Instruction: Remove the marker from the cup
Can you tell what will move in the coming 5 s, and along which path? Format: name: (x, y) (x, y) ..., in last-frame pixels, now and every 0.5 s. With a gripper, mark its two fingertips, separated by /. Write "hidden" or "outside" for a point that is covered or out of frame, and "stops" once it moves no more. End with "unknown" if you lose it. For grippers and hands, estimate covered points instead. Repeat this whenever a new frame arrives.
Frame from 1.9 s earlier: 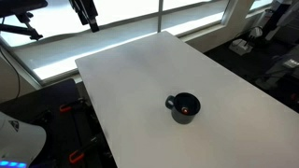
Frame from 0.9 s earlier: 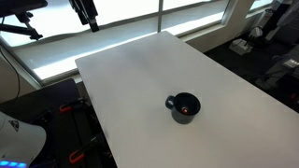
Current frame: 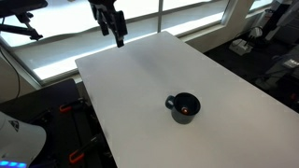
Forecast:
gripper: (120, 45)/(106, 35) (136, 52)/(121, 40) (148, 64)/(132, 51) (172, 88)/(155, 72) (173, 88)/(156, 72) (193, 101)/(174, 84) (194, 104)/(176, 87) (195, 114)/(176, 96) (194, 120)/(176, 102) (198, 120)/(179, 102) (198, 120)/(181, 103)

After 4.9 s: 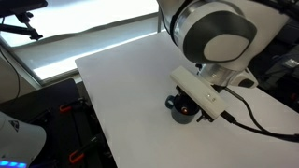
red Expo marker: (185, 110) (185, 110) (187, 109) (188, 108) (186, 108) (186, 108) (186, 108) (181, 105) stops
dark teal mug: (184, 108) (184, 108) (183, 107) (183, 106) (183, 106) (183, 106) (182, 106) (176, 106) stops
gripper: (199, 120)/(181, 102) (190, 118)/(183, 110) (187, 114)/(187, 114) (194, 115)/(185, 107) (205, 116)/(185, 99) (200, 115)/(182, 99) (194, 116)/(181, 104) (188, 112)/(186, 110) (190, 113)/(185, 109) (201, 112)/(184, 98) (203, 107)/(184, 93)

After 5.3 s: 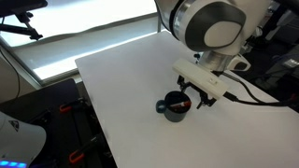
red Expo marker: (180, 105) (180, 105) (180, 105) (182, 108) (182, 108) (201, 104) (223, 99) (223, 90) (199, 76) (176, 65) (163, 80)
dark teal mug: (175, 106) (175, 106) (175, 106) (176, 111) (176, 111) (177, 112) stops
gripper: (199, 107)/(183, 95) (195, 107)/(183, 99) (192, 106)/(185, 101) (191, 103)/(188, 101) (191, 103)/(188, 101) (205, 98)/(202, 96) (251, 81)/(245, 79) (242, 76)/(236, 73) (203, 45)/(199, 44) (183, 53)/(180, 53) (171, 71)/(168, 70)

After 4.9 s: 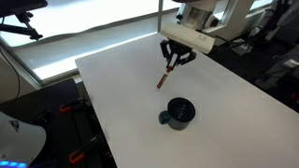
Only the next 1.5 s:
red Expo marker: (164, 78) (155, 92) (151, 98) (150, 99)
gripper: (172, 69)/(169, 68) (164, 84)/(161, 82) (160, 91)/(158, 90) (161, 92)/(157, 89)

